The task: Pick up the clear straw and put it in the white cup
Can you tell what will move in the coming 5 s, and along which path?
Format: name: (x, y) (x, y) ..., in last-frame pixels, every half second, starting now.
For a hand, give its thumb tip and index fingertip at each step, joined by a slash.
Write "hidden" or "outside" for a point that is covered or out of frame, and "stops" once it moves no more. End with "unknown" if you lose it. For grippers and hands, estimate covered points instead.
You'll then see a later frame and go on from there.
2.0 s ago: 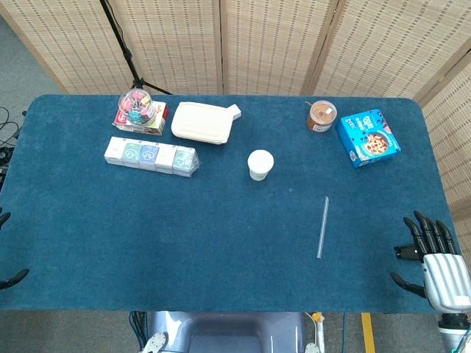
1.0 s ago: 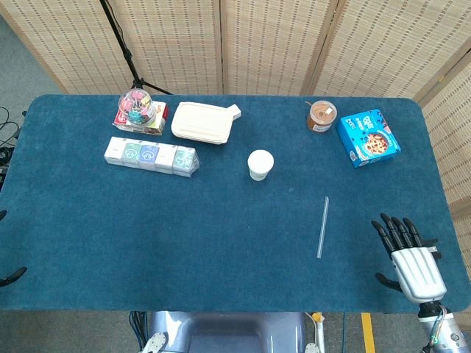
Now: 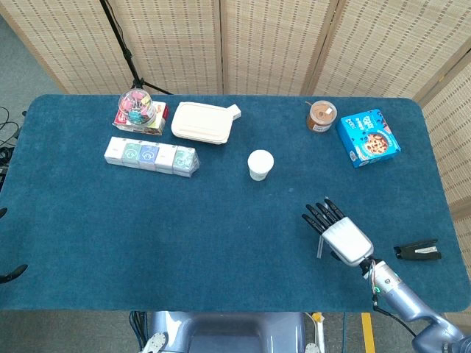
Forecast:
right robot hand: (331, 253)/(302, 215) (324, 248)/(297, 225) (320, 246)/(302, 230) (315, 241)/(301, 232) (315, 238)/(300, 230) (315, 236)/(302, 230) (314, 236)/(302, 231) (314, 236)/(303, 232) (313, 236)/(305, 235) (312, 236)/(308, 235) (309, 236)/(306, 234)

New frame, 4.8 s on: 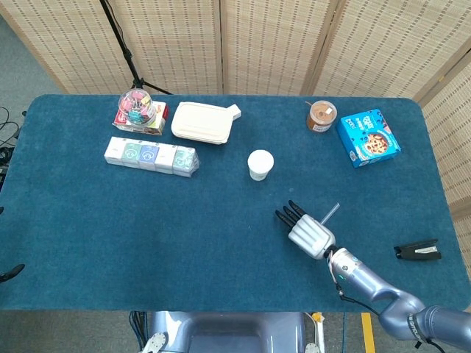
clear straw: (317, 226) (317, 227) (314, 224) (310, 222) (307, 215) (301, 200) (290, 177) (272, 158) (256, 150) (258, 149) (263, 149)
left robot hand: (24, 265)/(4, 207) (24, 265)/(4, 207) (24, 264)/(3, 207) (24, 264)/(2, 207) (24, 265)/(3, 208) (22, 265)/(1, 208) (20, 265)/(0, 209) (18, 265)/(0, 209) (13, 264)/(0, 209) stops
right robot hand: (310, 236)/(306, 234) (308, 237)/(305, 235) (306, 236)/(302, 233) (302, 234)/(298, 232) (298, 226)/(294, 223) (293, 209)/(290, 204) (286, 182)/(285, 176) (273, 157)/(275, 150) (259, 146)/(262, 138) (262, 143)/(264, 135) (266, 145)/(268, 137)

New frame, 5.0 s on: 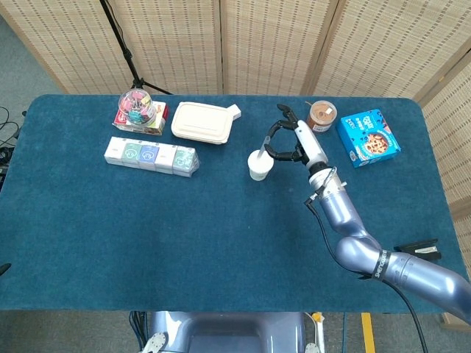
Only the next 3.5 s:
clear straw: (263, 149) (267, 149) (267, 154) (267, 157) (261, 160) (254, 166) stops
right robot hand: (266, 145)/(268, 137) (269, 146)/(272, 138) (269, 152)/(272, 146) (269, 153)/(272, 147) (265, 160)/(268, 143) (276, 163)/(278, 136) (327, 187)/(327, 143) (380, 235)/(388, 182)

